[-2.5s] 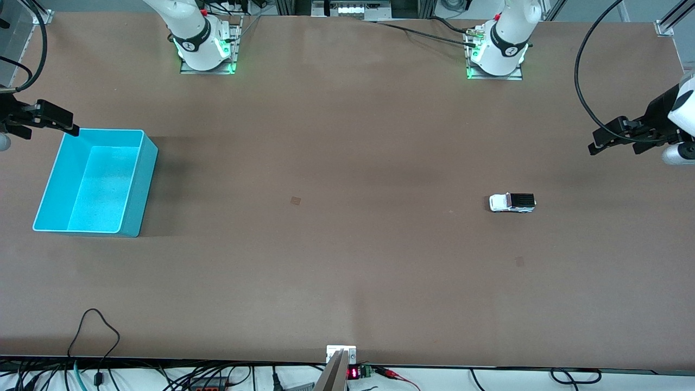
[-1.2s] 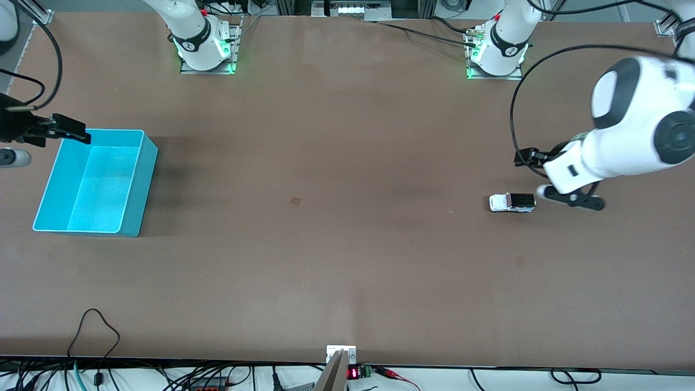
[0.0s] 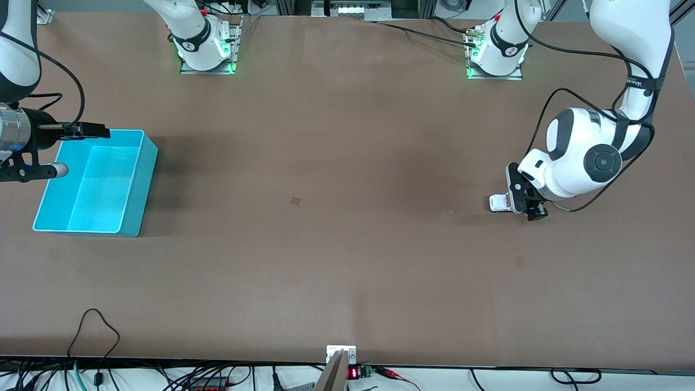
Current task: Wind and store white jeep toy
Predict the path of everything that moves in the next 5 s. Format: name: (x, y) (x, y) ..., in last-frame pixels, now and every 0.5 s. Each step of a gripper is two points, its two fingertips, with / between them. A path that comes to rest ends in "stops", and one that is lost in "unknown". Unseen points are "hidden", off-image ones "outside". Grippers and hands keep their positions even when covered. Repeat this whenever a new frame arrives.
robot's left gripper: (517, 182)/(522, 211) (521, 185)/(523, 213) (519, 185)/(522, 212) (517, 185)/(519, 212) (515, 183)/(517, 210) (514, 186)/(516, 212) (513, 192)/(515, 210) (514, 194)/(516, 208) (517, 194)/(519, 209) (519, 194)/(521, 209) (524, 194)/(526, 209)

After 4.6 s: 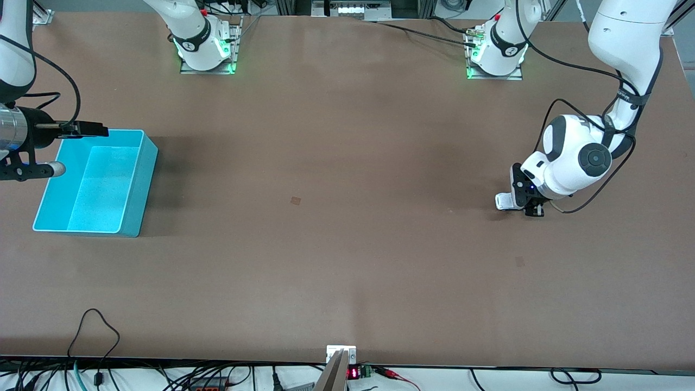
white toy jeep: (518, 201) (523, 201) (532, 201) (540, 201) (549, 201) (556, 201) (562, 201) (567, 201) (575, 200) (571, 200) (558, 200)
robot's left gripper: (519, 194)/(521, 209) (525, 194)/(527, 209) (533, 194)/(535, 209) (542, 194)/(544, 209) (550, 194)/(553, 209) (558, 194)/(560, 208) (562, 194)/(564, 208) (568, 194)/(570, 208) (576, 194)/(578, 208) (581, 194)/(583, 208) (564, 190)/(565, 216)

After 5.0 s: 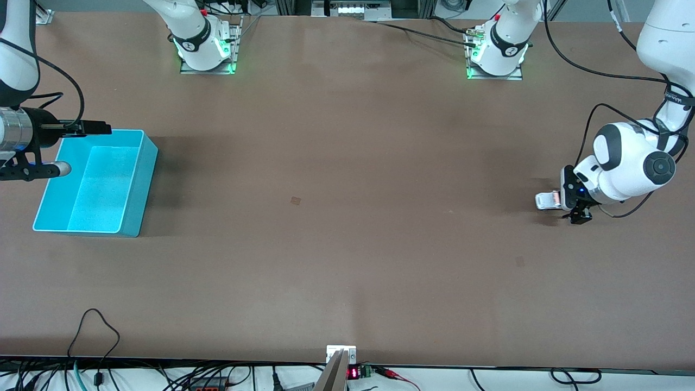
white toy jeep: (558, 200) (510, 201) (438, 202) (357, 203) (272, 203) (210, 204) (165, 204) stops
robot's left gripper: (564, 190)/(565, 216) (571, 184)/(571, 212) (565, 187)/(564, 216) (539, 190)/(540, 219) (531, 191)/(546, 221) (527, 202)/(555, 225) (532, 211)/(566, 225) (548, 212)/(584, 219) (566, 203)/(605, 205) (590, 180)/(632, 178) (592, 170)/(635, 168)
robot's right gripper: (73, 132)/(108, 129) (73, 132)/(108, 129) (73, 132)/(108, 129) (73, 132)/(109, 129) (74, 129)/(109, 126) (83, 131)/(117, 128) (98, 135)/(129, 123) (119, 159)/(146, 137) (151, 183)/(167, 156) (160, 198)/(169, 170) (161, 209)/(165, 182)

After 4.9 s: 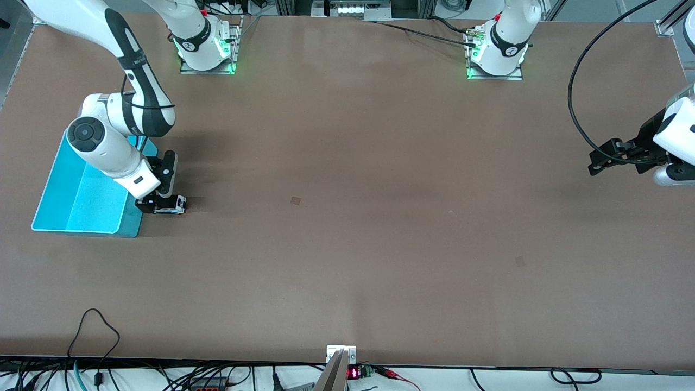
white toy jeep: (165, 204) (165, 204) (165, 204) (164, 203) (166, 203) (163, 197) (150, 188) (102, 173) (95, 170) (99, 172) (104, 173)
robot's right gripper: (159, 208)/(164, 180) (164, 212)/(168, 185) (169, 214)/(173, 188) (169, 210)/(171, 195) (171, 210)/(174, 195) (184, 210)/(189, 195) (139, 195)/(151, 181) (86, 180)/(104, 173) (84, 180)/(102, 179) (92, 182)/(109, 181) (95, 181)/(111, 181)

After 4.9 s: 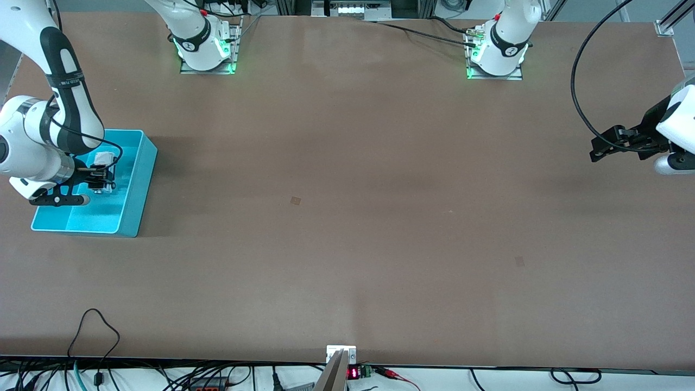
robot's left gripper: (594, 157)/(637, 156) (594, 157)/(638, 156) (594, 157)/(637, 156) (595, 154)/(639, 152) (590, 152)/(634, 151) (599, 146)/(644, 144) (598, 144)/(643, 142) stops
robot's right gripper: (94, 181)/(110, 181) (99, 183)/(115, 183) (100, 183)/(116, 183) (97, 183)/(118, 183) (85, 179)/(116, 179) (71, 168)/(104, 167) (52, 154)/(91, 150) (44, 149)/(87, 141) (44, 139)/(88, 134) (59, 141)/(102, 137) (57, 138)/(100, 135)

